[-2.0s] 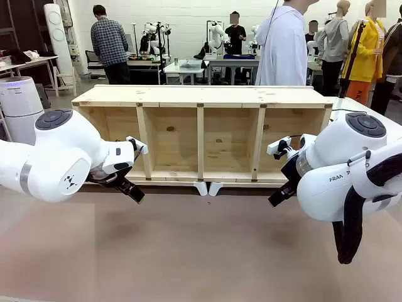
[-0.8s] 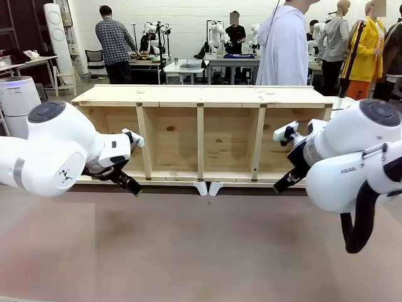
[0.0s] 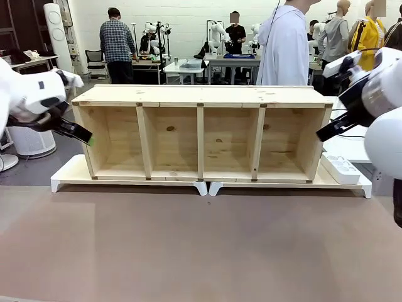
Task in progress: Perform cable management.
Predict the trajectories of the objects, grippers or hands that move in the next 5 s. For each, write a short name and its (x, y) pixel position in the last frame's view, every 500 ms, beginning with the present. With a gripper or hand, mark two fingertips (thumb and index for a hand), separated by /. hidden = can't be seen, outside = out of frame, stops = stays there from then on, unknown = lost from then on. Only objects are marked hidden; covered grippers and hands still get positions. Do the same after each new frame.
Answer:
black power cable with plug: (352, 129) (352, 129) (352, 129) (351, 129) (350, 129) (349, 129) (312, 116) (238, 87) (155, 69) (82, 64) hidden
hand on the left: outside outside outside outside outside outside outside (238, 75)/(235, 80) (154, 60)/(152, 64) (80, 51)/(77, 55) outside
hand on the right: outside outside outside outside outside outside (285, 79)/(285, 83) (256, 81)/(255, 85) outside outside outside
robot's left gripper: (92, 143)/(67, 133) (62, 124)/(34, 114) (57, 119)/(27, 108) stops
robot's right gripper: (348, 123)/(319, 138) (383, 110)/(347, 126) (388, 110)/(350, 125) stops

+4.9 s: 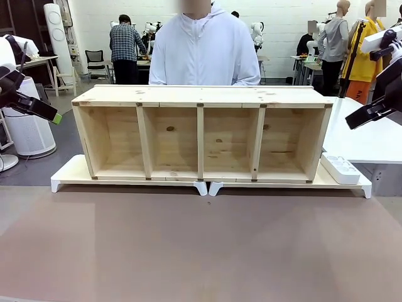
black power cable with plug: hidden hidden hidden hidden hidden (166, 189) (169, 202) (171, 211) (172, 216) stops
robot's right gripper: (389, 109)/(351, 125) (389, 109)/(351, 125) (389, 109)/(351, 125) (389, 109)/(351, 125) (389, 109)/(351, 125) (389, 109)/(351, 125) (389, 109)/(351, 125) (389, 109)/(351, 125) (389, 109)/(351, 125) (387, 110)/(350, 125) (322, 116)/(294, 134)

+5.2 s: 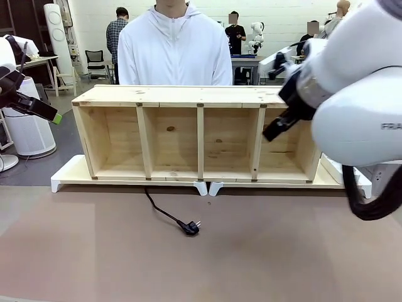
robot's right gripper: (293, 120)/(268, 138) (237, 145)/(216, 164) (206, 169)/(186, 189) (200, 186)/(181, 206) (191, 198)/(174, 217) (192, 210)/(174, 230) (191, 209)/(173, 228) (191, 209)/(173, 229) (189, 219)/(174, 239) (186, 220)/(174, 237) (182, 224)/(176, 232)

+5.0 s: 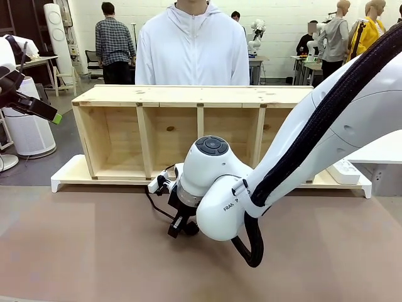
black power cable with plug: (172, 216) (172, 216) (173, 216) (174, 215) (183, 217) (193, 220) (229, 197) (252, 176) (260, 174) (263, 174) (274, 173)
robot's right gripper: (182, 224)/(176, 232) (181, 226)/(180, 227) (181, 225)/(179, 228) (181, 225)/(179, 228) (181, 225)/(179, 228) (202, 232)/(199, 235) (249, 203)/(246, 205) (288, 180)/(284, 182) (313, 173)/(309, 175) (309, 176)/(305, 178) (329, 175)/(324, 176)

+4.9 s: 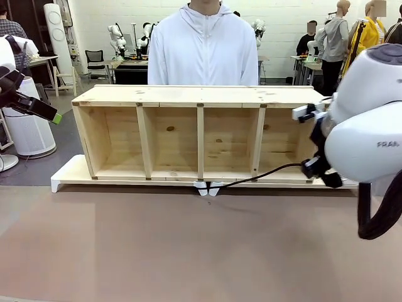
black power cable with plug: (267, 174) (300, 171) (301, 160) (300, 157) (298, 156) stops
robot's right gripper: (317, 175)/(313, 177) (388, 170)/(383, 171) (395, 150)/(390, 150) (383, 128)/(379, 128) (362, 125)/(358, 126) (358, 119)/(354, 119) stops

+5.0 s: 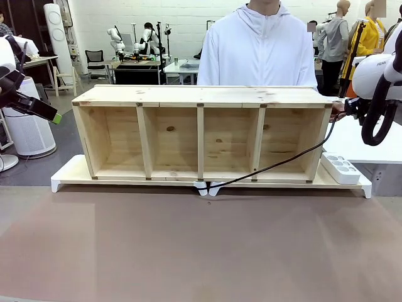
black power cable with plug: (296, 156) (295, 159) (296, 164) (297, 171) (300, 177) (307, 190) (317, 209) (317, 216) (311, 215) (305, 214) (307, 215)
hand on the right: (339, 113)/(333, 120) (339, 117)/(333, 124) (341, 123)/(334, 129) (351, 131)/(345, 135) (365, 139)/(360, 144) (379, 143)/(375, 150) (394, 140)/(394, 148) (385, 141)/(389, 149) (360, 145)/(367, 153) (335, 150)/(346, 157) (333, 154)/(344, 161)
robot's right gripper: (360, 118)/(351, 119) (368, 116)/(346, 118) stops

